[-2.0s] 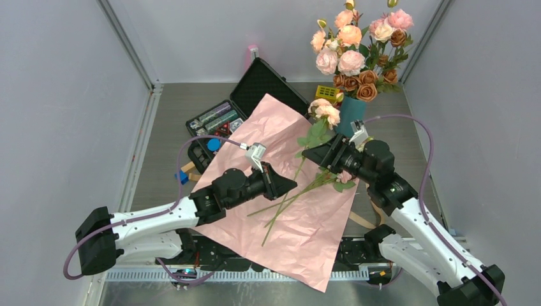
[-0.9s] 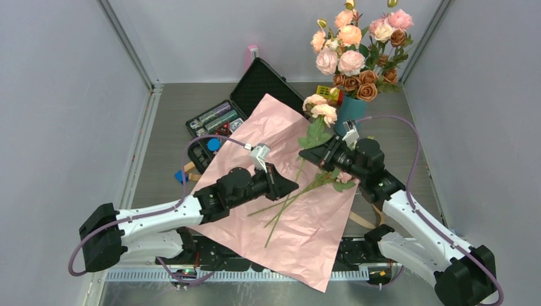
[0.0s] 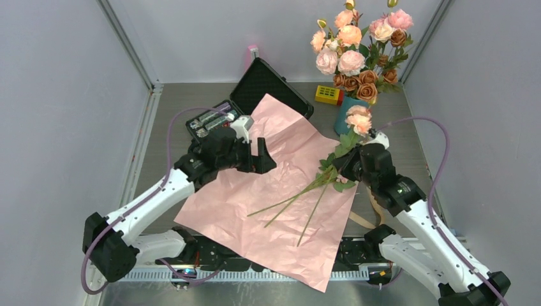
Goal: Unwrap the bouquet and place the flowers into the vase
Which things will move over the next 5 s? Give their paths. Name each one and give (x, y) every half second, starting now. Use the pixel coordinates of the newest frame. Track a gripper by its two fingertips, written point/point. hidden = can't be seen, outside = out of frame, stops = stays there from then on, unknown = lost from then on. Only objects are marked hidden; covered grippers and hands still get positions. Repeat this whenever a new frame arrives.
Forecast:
peach rose stem: (343, 155) (382, 109) (420, 63) (437, 29) (424, 24) (419, 25) (408, 34) (402, 37) (398, 40) stops
robot's left gripper: (255, 161)/(275, 163) (213, 149)/(235, 151) (208, 150)/(231, 152) (203, 150)/(227, 153) (202, 151)/(226, 153) (202, 151)/(226, 154) (202, 151)/(225, 154) (202, 151)/(226, 154) (203, 152)/(227, 155) (206, 151)/(229, 154) (205, 143)/(229, 146)
robot's right gripper: (335, 162)/(335, 162) (395, 133)/(396, 133) (419, 74)/(419, 74) (430, 33)/(430, 33) (419, 22)/(420, 22) (415, 19)/(415, 19) (400, 32)/(401, 32) (389, 47)/(389, 47) (384, 48)/(384, 48) stops

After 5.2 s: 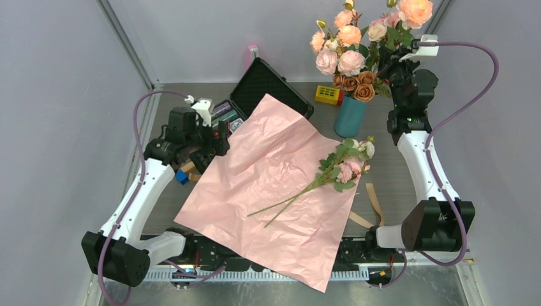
peach rose stem: (398, 41) (401, 41) (402, 41) (402, 41) (400, 41) (398, 41) (399, 41) (391, 47) (397, 58) (400, 68) (401, 69)
robot's right gripper: (382, 50)/(382, 50) (386, 51)/(386, 51) (388, 51)/(388, 51) (389, 47)/(390, 47) (384, 49)/(384, 49) (386, 49)/(386, 49) (387, 47)/(387, 48) (373, 71)/(374, 71) (372, 77)/(376, 78) (370, 88)/(380, 90) (369, 96)/(390, 101)

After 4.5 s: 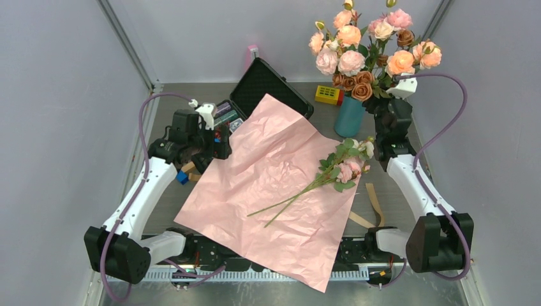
white rose stem: (334, 169) (334, 169) (334, 169) (334, 169) (334, 169) (334, 169) (334, 169) (334, 169) (333, 168) (336, 167) (339, 157)
robot's left gripper: (208, 148)/(231, 151) (211, 149)/(233, 152) (246, 165)/(265, 174) (286, 192)/(297, 201) (294, 195)/(300, 201) (291, 197)/(297, 202) (289, 201)/(295, 205) (292, 203)/(296, 206) (297, 207)/(298, 207) (303, 202)/(304, 203) (306, 198)/(306, 198)
robot's right gripper: (370, 88)/(381, 90) (369, 97)/(391, 102) (376, 121)/(396, 130) (371, 145)/(386, 156) (367, 145)/(381, 157) (366, 145)/(380, 157) (365, 146)/(379, 158) (365, 146)/(379, 158) (365, 146)/(379, 158) (362, 146)/(376, 158) (348, 149)/(358, 163)

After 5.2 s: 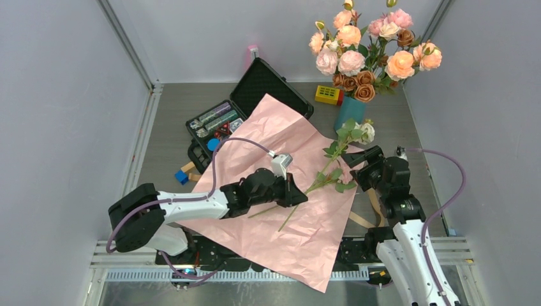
white rose stem: (341, 156) (348, 152) (348, 150) (349, 152) (352, 148) (417, 123) (446, 72) (436, 32) (424, 12) (412, 10) (404, 15)
robot's left gripper: (306, 197)/(307, 197) (309, 195)/(309, 195) (310, 196)/(310, 197) (311, 197)/(311, 197) (296, 190)/(311, 197) (251, 148)/(272, 154) (216, 141)/(239, 145) (211, 142)/(235, 147) (208, 142)/(232, 146) stops
robot's right gripper: (343, 155)/(351, 171) (336, 150)/(339, 166) (335, 147)/(336, 157) (336, 152)/(336, 152) (339, 149)/(339, 150) (383, 133)/(384, 134) (413, 96)/(415, 96) (418, 42)/(420, 42) (420, 12)/(422, 12) (409, 12)/(411, 12) (396, 23)/(398, 23)

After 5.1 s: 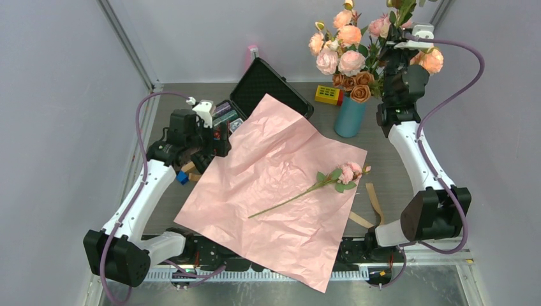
white rose stem: (403, 15) (397, 26) (391, 35) (387, 43) (386, 49) (388, 50) (389, 52) (390, 53) stops
robot's left gripper: (206, 142)/(230, 146) (206, 142)/(230, 146) (206, 143)/(230, 146) (207, 143)/(231, 147) (208, 143)/(232, 147) (209, 143)/(232, 147) (209, 143)/(232, 147) (211, 144)/(234, 149) (226, 151)/(248, 159) (263, 174)/(281, 187) (286, 194)/(298, 209)
robot's right gripper: (395, 25)/(397, 25) (383, 42)/(385, 42) (376, 54)/(377, 54) (370, 65)/(372, 65) (368, 69)/(370, 70) (365, 71)/(375, 72) (368, 61)/(383, 62) (373, 52)/(393, 53) (396, 82)/(417, 89) (379, 136)/(396, 145) (363, 155)/(376, 165)

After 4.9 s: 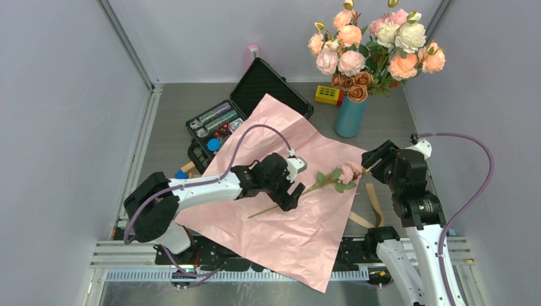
pink rose stem: (326, 183) (326, 183) (326, 183) (327, 184) (326, 183) (325, 173) (326, 164) (327, 159) stops
robot's left gripper: (283, 190)/(297, 206) (291, 194)/(299, 204) (293, 196)/(297, 202) (297, 198)/(300, 201) (299, 201)/(300, 202) (299, 195)/(300, 195) (297, 192)/(297, 193) (304, 192)/(304, 193) (307, 193)/(307, 193) stops
robot's right gripper: (364, 154)/(378, 164) (363, 153)/(377, 163) (363, 153)/(377, 162) (365, 153)/(378, 163) (368, 152)/(381, 162) (370, 148)/(387, 160) (354, 143)/(370, 150) (332, 151)/(340, 157) (324, 153)/(328, 158) (321, 154)/(323, 156) (322, 154)/(322, 154)

